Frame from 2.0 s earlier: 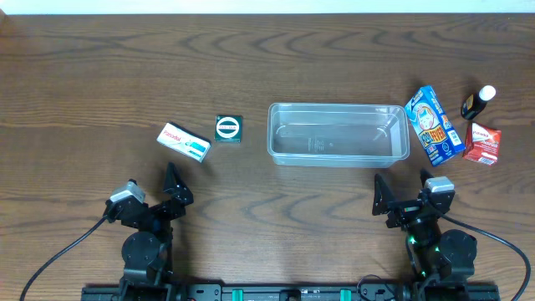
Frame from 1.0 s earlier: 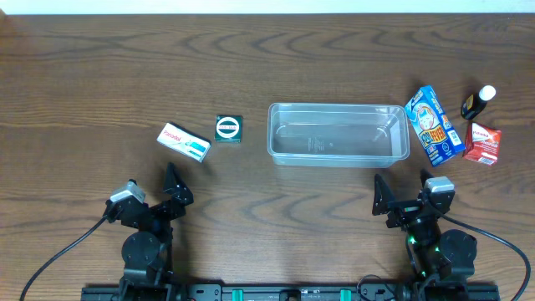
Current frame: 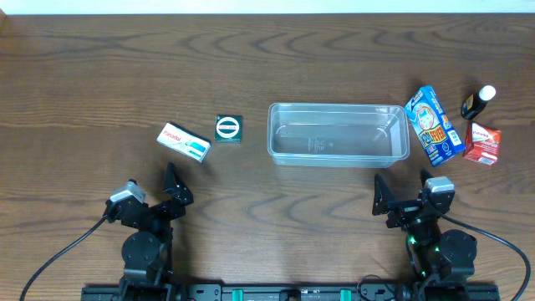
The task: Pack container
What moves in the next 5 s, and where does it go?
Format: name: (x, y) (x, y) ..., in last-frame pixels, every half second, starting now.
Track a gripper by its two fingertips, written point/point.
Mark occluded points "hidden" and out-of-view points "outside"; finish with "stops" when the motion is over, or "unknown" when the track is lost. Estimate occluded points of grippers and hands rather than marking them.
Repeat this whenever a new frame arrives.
robot's right gripper: (378, 175)/(419, 171) (378, 175)/(419, 171) (378, 175)/(419, 171) (378, 175)/(419, 171) (378, 175)/(419, 171) (386, 170)/(430, 166) (460, 110)/(522, 120) (480, 92)/(524, 101) (460, 94)/(504, 96) (438, 98)/(476, 91) (428, 109)/(455, 104)

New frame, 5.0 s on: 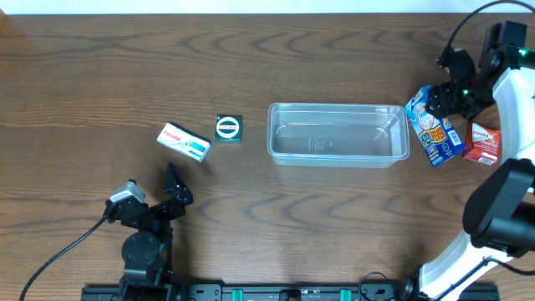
blue Kool Fever box: (435, 125) (435, 125) (435, 125) (434, 125) (434, 123) (434, 121) (434, 121) (434, 121) (434, 121) (438, 115) (441, 88)
robot's right gripper: (428, 109)/(455, 104) (428, 115)/(445, 112) (431, 115)/(444, 113) (434, 115)/(441, 113) (435, 113)/(442, 112) (446, 92)/(462, 89) (432, 109)/(455, 105) (429, 117)/(446, 113) (433, 116)/(441, 115) (435, 118)/(440, 117) (455, 77)/(458, 76)

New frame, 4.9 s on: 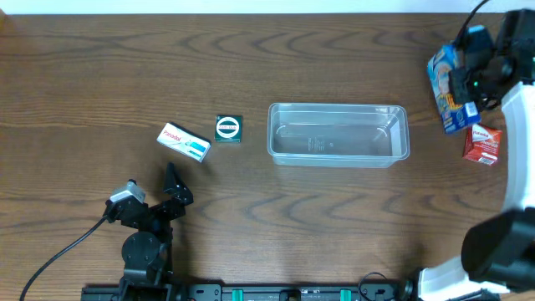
blue Kool Fever box: (453, 89) (390, 87) (370, 109) (345, 119) (321, 131) (313, 139) (313, 142) (314, 147) stops
robot's right gripper: (456, 83)/(461, 82) (388, 89)/(390, 87) (365, 108)/(366, 107) (350, 112)/(351, 111) (317, 127)/(317, 127) (314, 133)/(314, 133) (312, 141)/(312, 141) (314, 147)/(314, 147) (313, 146)/(313, 146) (312, 151)/(313, 144) (310, 152)/(311, 137)

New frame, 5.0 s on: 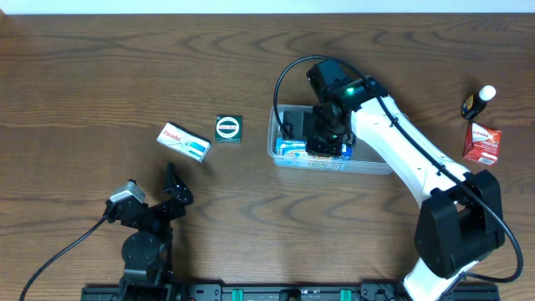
red Panadol box: (482, 144) (482, 144) (482, 144) (482, 144) (482, 144) (482, 144) (482, 144) (482, 144) (481, 145) (478, 145) (443, 129)
robot's right gripper: (310, 152)/(311, 137) (309, 147)/(312, 129) (303, 126)/(308, 110) (337, 94)/(356, 82) (467, 115)/(511, 130) (470, 139)/(512, 157) (477, 128)/(519, 142) (469, 134)/(508, 145) (465, 144)/(497, 154) (465, 145)/(489, 154) (421, 134)/(444, 139)

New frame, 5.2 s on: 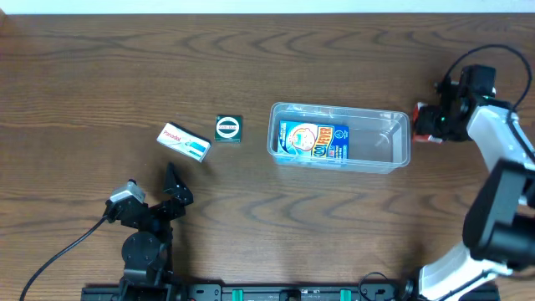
red Panadol box: (429, 123) (425, 90) (373, 112) (363, 133) (367, 143) (366, 143) (365, 143) (364, 143) (365, 143) (370, 144) (372, 145)
robot's right gripper: (418, 124)/(441, 128) (408, 98)/(435, 100) (356, 118)/(380, 118) (351, 138)/(374, 138) (354, 148)/(377, 148) (353, 147)/(376, 148) (350, 146)/(380, 148) (352, 146)/(377, 147) (354, 145)/(382, 149) (377, 147)/(377, 147) (394, 154)/(394, 154)

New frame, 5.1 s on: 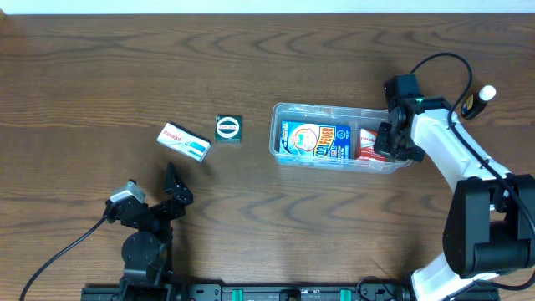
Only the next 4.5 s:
red Panadol box: (373, 145) (372, 145) (369, 145) (364, 145) stops
robot's right gripper: (395, 153)/(395, 153) (391, 150)/(391, 150) (385, 151)/(385, 151) (379, 144)/(379, 144) (380, 137)/(380, 137) (370, 134)/(370, 134) (354, 134)/(354, 134) (355, 132)/(355, 132) (360, 138)/(360, 138) (358, 139)/(358, 139)

